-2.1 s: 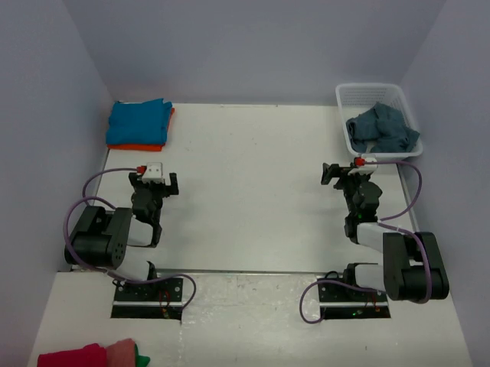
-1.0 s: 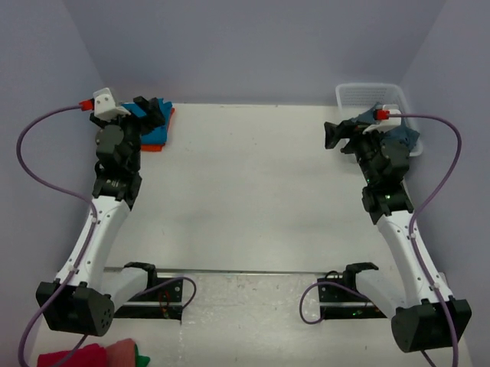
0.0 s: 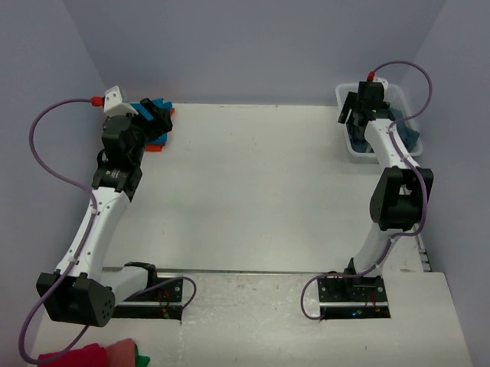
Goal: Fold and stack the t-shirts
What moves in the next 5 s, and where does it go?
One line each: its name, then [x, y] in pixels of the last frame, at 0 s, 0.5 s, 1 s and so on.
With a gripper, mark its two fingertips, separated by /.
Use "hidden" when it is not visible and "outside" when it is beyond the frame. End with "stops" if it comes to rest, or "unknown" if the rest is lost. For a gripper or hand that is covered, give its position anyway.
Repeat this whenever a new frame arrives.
slate-blue t-shirt: [383, 130] [383, 130] [383, 130] [381, 129] [374, 120] [344, 94] [310, 200] [285, 216] [266, 173] [268, 168] [268, 172]
robot's left gripper: [146, 120]/[168, 110] [151, 116]/[173, 108] [152, 116]/[174, 108] [155, 112]/[176, 104] [172, 120]/[192, 115] [179, 141]/[199, 137] [185, 149]/[203, 147] [179, 138]/[197, 137] [201, 152]/[217, 152] [238, 191]/[255, 195] [264, 178]/[281, 185]
robot's right gripper: [347, 120]/[369, 126] [355, 127]/[374, 132] [353, 136]/[366, 139] [362, 127]/[362, 127] [375, 75]/[375, 75] outside [365, 43]/[365, 43] [261, 96]/[261, 96] [280, 70]/[280, 70] [290, 77]/[290, 77] [293, 83]/[297, 82]

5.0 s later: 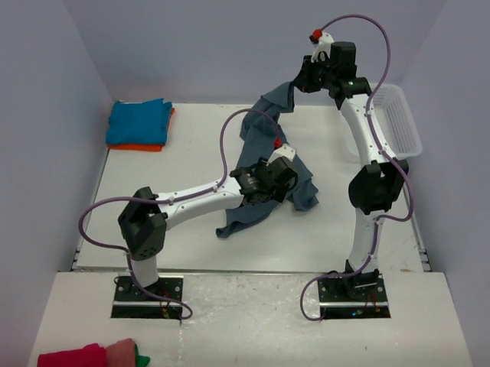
slate-blue t-shirt: [268, 171] [268, 177] [268, 177] [268, 177] [268, 177] [267, 177] [264, 180] [256, 191] [244, 194] stops
robot's left gripper: [263, 182]/[279, 189] [290, 161]/[305, 168] [296, 170]/[310, 177] [295, 179]/[306, 185] [295, 179]/[302, 183] [297, 177]/[300, 178] [290, 178]/[290, 178] [275, 173]/[275, 173] [229, 180]/[233, 180] [230, 179]/[235, 180] [227, 182]/[240, 184]
robot's right gripper: [293, 83]/[295, 82] [304, 90]/[329, 88] [335, 78]/[367, 76] [329, 95]/[360, 93] [323, 98]/[352, 96] [321, 98]/[349, 96] [317, 100]/[344, 99] [304, 109]/[330, 106] [286, 147]/[310, 147] [286, 179]/[310, 179] [284, 178]/[308, 178]

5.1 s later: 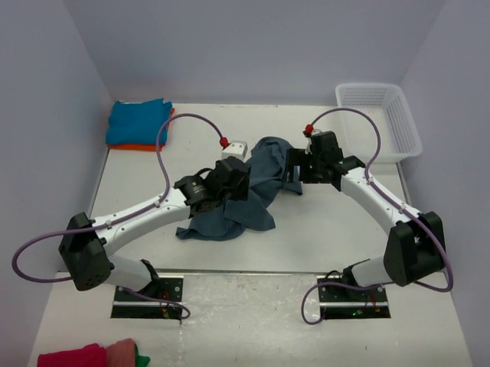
robot's left gripper: [234, 185]/[247, 187] [241, 193]/[253, 196] [242, 187]/[254, 189] [239, 184]/[250, 186] [241, 183]/[244, 183] [237, 173]/[237, 173] [233, 165]/[233, 165] [232, 168]/[232, 168] [231, 169]/[231, 169] stops
robot's right gripper: [284, 178]/[307, 178] [288, 175]/[313, 175] [288, 177]/[313, 177] [288, 178]/[312, 178] [288, 179]/[312, 180] [287, 184]/[311, 185] [284, 180]/[299, 181] [287, 182]/[298, 183] [281, 187]/[292, 188] stops

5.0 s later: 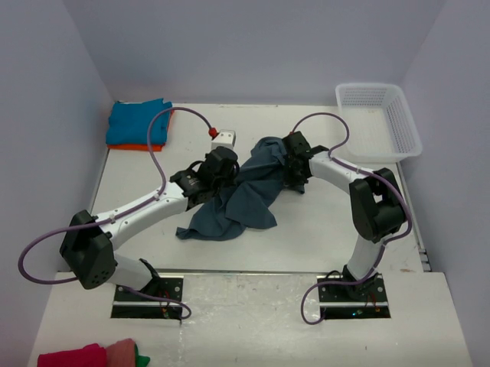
slate-blue t-shirt: [246, 193] [246, 192] [233, 179] [221, 166] [236, 169] [269, 208] [238, 198] [235, 170] [254, 170] [290, 214] [255, 191]
robot's left gripper: [229, 171]/[229, 171] [228, 171]/[228, 171] [198, 150]/[198, 150] [108, 123]/[108, 123] [77, 129]/[77, 129] [153, 137]/[153, 137] [149, 157]/[149, 157] [158, 128]/[158, 128] [114, 89]/[114, 89] [79, 118]/[79, 118] [158, 73]/[158, 73]
robot's right gripper: [287, 185]/[291, 185] [294, 179]/[294, 179] [331, 112]/[331, 112] [384, 54]/[384, 54] [422, 93]/[422, 93] [375, 77]/[375, 77] [304, 119]/[304, 119] [316, 106]/[316, 106] [432, 83]/[432, 83] [485, 149]/[485, 149] [334, 12]/[334, 12]

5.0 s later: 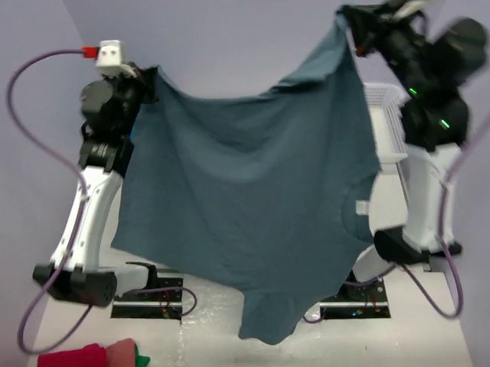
slate-blue t-shirt: [255, 191] [225, 177] [230, 168] [232, 173] stops
robot's left gripper: [153, 69]/[153, 69] [180, 113]/[180, 113] [170, 100]/[190, 98] [127, 122]/[152, 110] [135, 191]/[149, 183] [126, 209]/[138, 202] [129, 208]/[139, 201] [137, 199]/[138, 198] stops
robot's right gripper: [345, 7]/[345, 7] [287, 81]/[287, 81] [290, 66]/[312, 60] [288, 117]/[314, 117] [278, 196]/[302, 193] [274, 195]/[298, 191] [274, 196]/[298, 192] [277, 198]/[302, 195] [279, 234]/[298, 237] [273, 256]/[288, 261] [277, 254]/[289, 264]

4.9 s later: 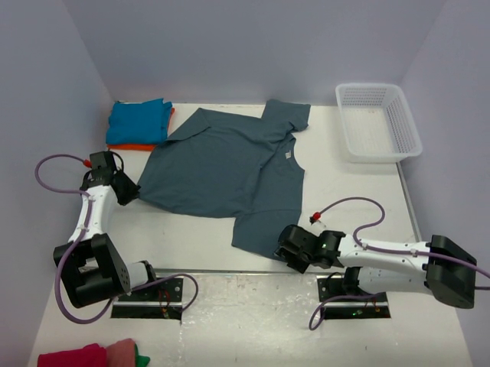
slate-blue t-shirt: [232, 173] [232, 173] [232, 173] [232, 173] [230, 166] [245, 147] [247, 157] [248, 167] [250, 176] [262, 113] [291, 180]
robot's left gripper: [137, 195]/[137, 195] [137, 194]/[137, 194] [138, 194]/[138, 194] [140, 195]/[140, 195] [143, 190]/[143, 190] [133, 159]/[133, 159] [110, 90]/[110, 90] [67, 79]/[67, 79] [118, 70]/[118, 70] [66, 42]/[66, 42] [75, 47]/[75, 47]
robot's right gripper: [276, 255]/[288, 264] [281, 254]/[290, 264] [285, 258]/[291, 263] [287, 258]/[287, 258] [282, 200]/[282, 200] [343, 133]/[343, 133] [474, 70]/[474, 70] outside [404, 34]/[404, 34] [456, 40]/[456, 40] outside

